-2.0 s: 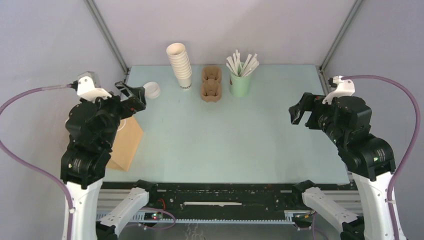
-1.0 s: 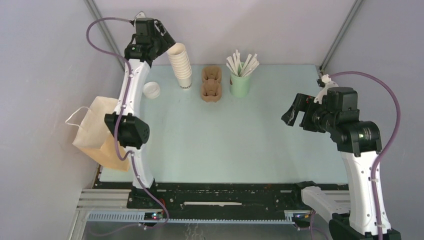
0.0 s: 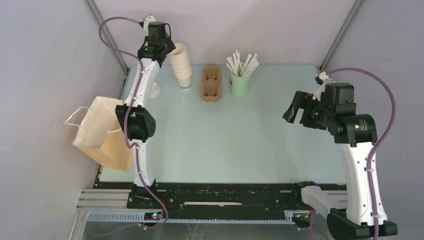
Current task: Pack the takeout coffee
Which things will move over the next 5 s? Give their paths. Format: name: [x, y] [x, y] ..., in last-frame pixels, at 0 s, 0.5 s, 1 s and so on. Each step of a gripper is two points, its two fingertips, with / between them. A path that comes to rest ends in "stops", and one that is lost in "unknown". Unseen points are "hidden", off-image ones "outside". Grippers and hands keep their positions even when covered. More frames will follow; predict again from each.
white paper cup: [178, 56] [178, 56] [180, 55] [179, 54] [176, 47] [174, 45] [203, 65] [256, 99] [278, 109] [280, 112] [280, 113]
robot's left gripper: [164, 49]/[170, 45] [166, 50]/[170, 47] [167, 50]/[169, 49] [168, 49]/[168, 49] [165, 42]/[165, 42] [154, 29]/[154, 29] [210, 85]/[210, 85] [260, 104]/[260, 104] [273, 98]/[273, 98] [274, 102]/[274, 102] [252, 103]/[268, 104]
robot's right gripper: [285, 116]/[305, 120] [285, 116]/[305, 120] [285, 116]/[306, 119] [286, 116]/[306, 119] [286, 116]/[307, 120] [283, 118]/[304, 120] [284, 129]/[305, 130] [294, 140]/[315, 141] [299, 143]/[321, 144] [298, 142]/[321, 144] [294, 141]/[316, 142]

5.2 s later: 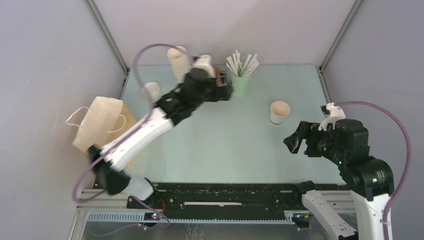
robot's left gripper: [215, 89]/[233, 89] [195, 103]/[211, 101] [199, 88]/[212, 86] [198, 90]/[207, 90] [198, 90]/[206, 89] [198, 90]/[204, 90] [200, 90]/[204, 90] [201, 90]/[204, 90] [202, 92]/[205, 91] [204, 91]/[206, 91] [206, 86]/[207, 86]
robot's right gripper: [285, 139]/[305, 140] [270, 130]/[287, 132] [277, 130]/[296, 132] stops

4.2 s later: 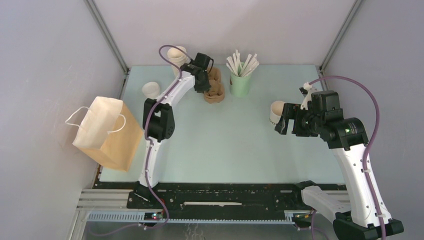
robot's left gripper: [204, 92]/[206, 91] [205, 90]/[206, 89] [206, 86]/[206, 86] [204, 89]/[204, 89] [198, 89]/[198, 88] [197, 93]/[210, 87] [197, 92]/[208, 88] [203, 94]/[207, 90] [205, 99]/[211, 92] [210, 83]/[220, 79] [211, 91]/[220, 89]

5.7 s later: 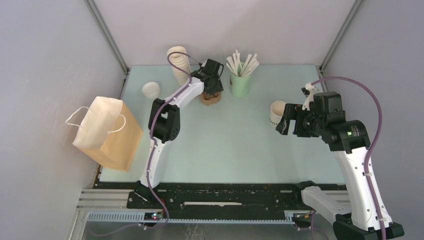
robot's left gripper: [214, 93]/[221, 91] [215, 91]/[219, 90] [214, 87]/[217, 86] [217, 89]/[220, 87] [219, 88]/[221, 87] [215, 84]/[217, 83] [213, 82]/[213, 82] [210, 94]/[217, 91] [210, 93]/[215, 90] [210, 91]/[211, 90] [206, 96]/[212, 94]

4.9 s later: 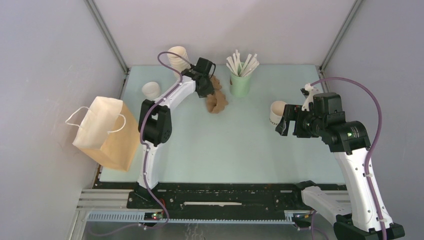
stack of white paper cups: [181, 67] [181, 67] [181, 67] [176, 65] [171, 63] [158, 71] [155, 74] [158, 71] stops
robot's left gripper: [207, 96]/[212, 94] [206, 90]/[214, 87] [208, 84]/[216, 80] [212, 85]/[214, 84] [208, 85]/[208, 85] [215, 90]/[215, 90] [206, 90]/[219, 91] [206, 97]/[213, 97] [206, 101]/[210, 101] stops

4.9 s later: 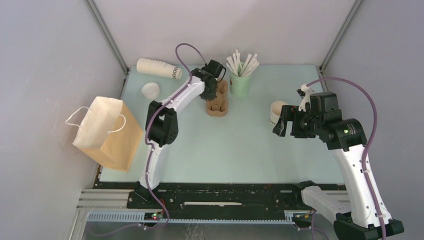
robot's left gripper: [207, 99]/[209, 99] [209, 96]/[210, 95] [211, 99]/[211, 99] [208, 103]/[209, 103] [208, 103]/[209, 103] [208, 103]/[209, 103] [207, 104]/[209, 103] [191, 100]/[205, 94] [189, 117]/[199, 108] [194, 116]/[203, 105] [195, 117]/[204, 104]
robot's right gripper: [274, 130]/[293, 131] [274, 130]/[293, 131] [264, 123]/[281, 125] [229, 106]/[239, 113] [227, 103]/[232, 109] [227, 104]/[230, 108] [228, 106]/[228, 106] [224, 97]/[224, 97] stops

